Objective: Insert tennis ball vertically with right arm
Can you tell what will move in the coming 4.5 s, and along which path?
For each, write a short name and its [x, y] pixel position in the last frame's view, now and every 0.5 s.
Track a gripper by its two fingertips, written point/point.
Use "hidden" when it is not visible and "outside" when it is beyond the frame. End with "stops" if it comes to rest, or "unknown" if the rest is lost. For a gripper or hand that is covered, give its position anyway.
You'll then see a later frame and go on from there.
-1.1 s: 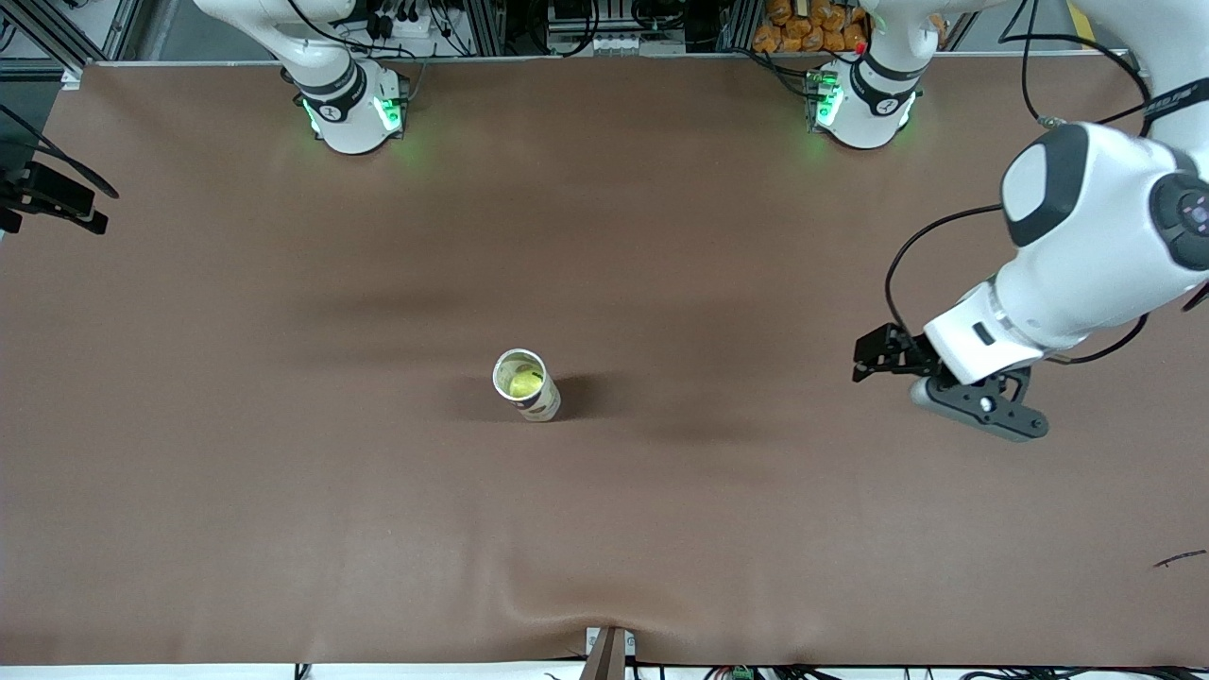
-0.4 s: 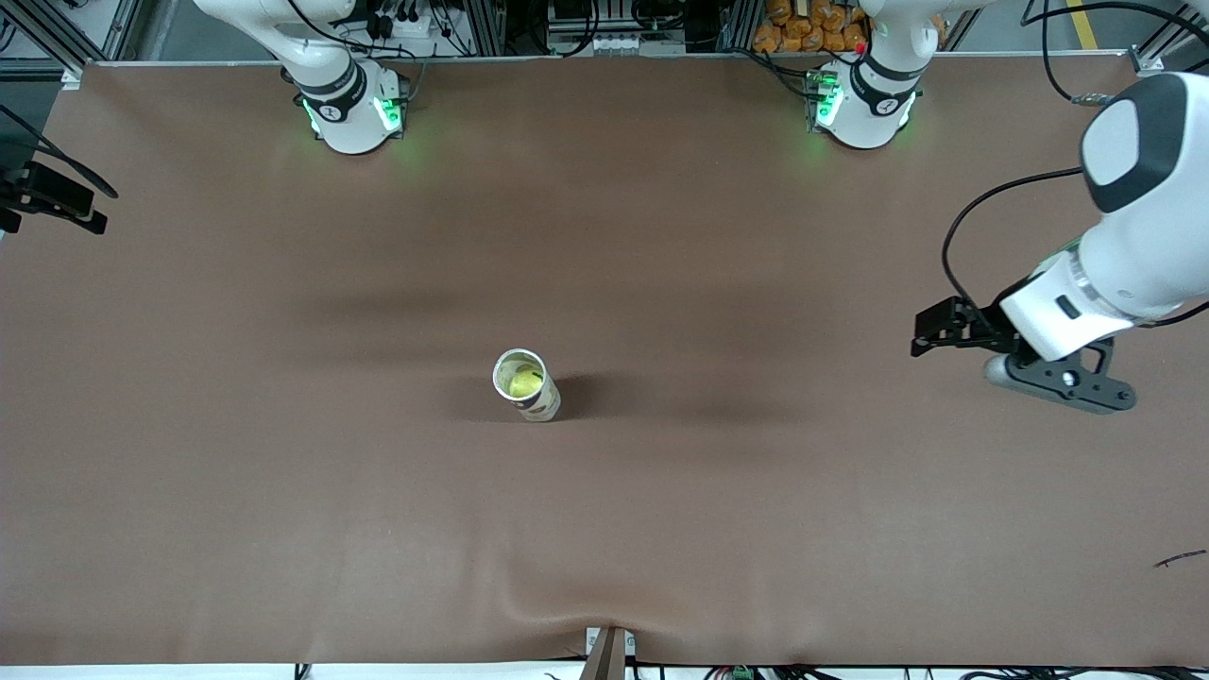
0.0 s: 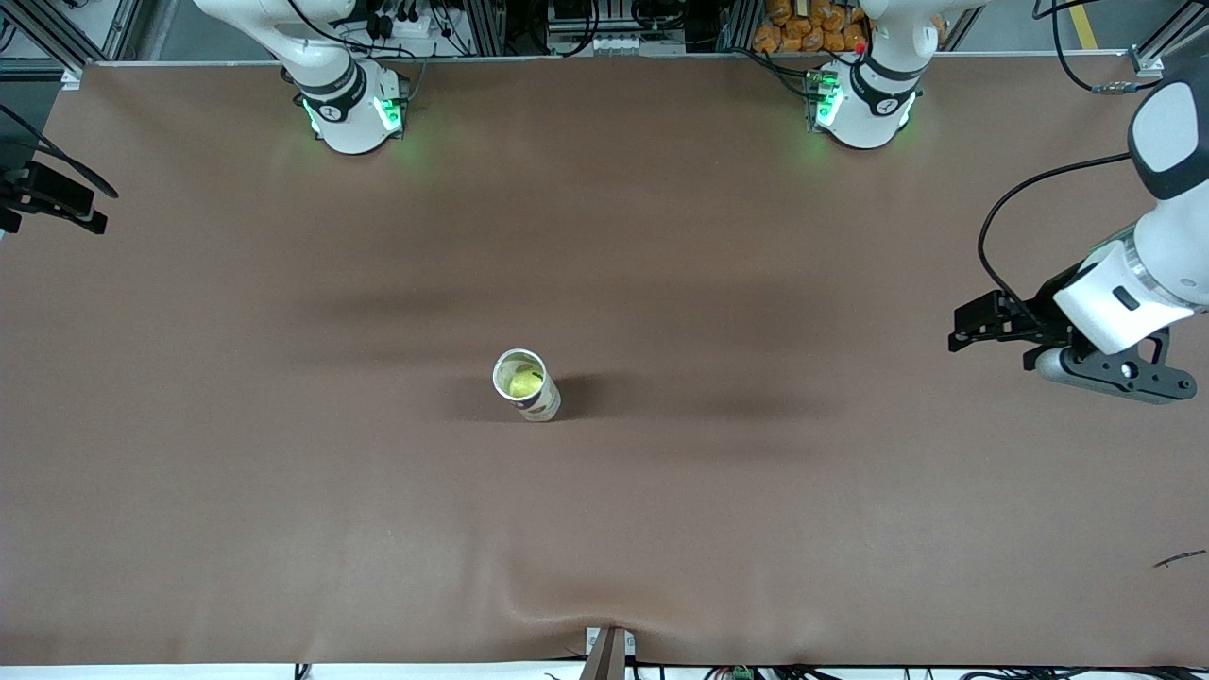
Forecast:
robot's left gripper: [953, 347]/[1022, 363] [976, 321]/[1048, 332] [1021, 314]/[1099, 320] [1044, 312]/[1126, 317] [1082, 299]/[1167, 300] [1082, 253]/[1171, 253] [1066, 235]/[1152, 236] [1056, 202]/[1142, 202] [1055, 194]/[1140, 193] [1049, 197]/[1130, 190]

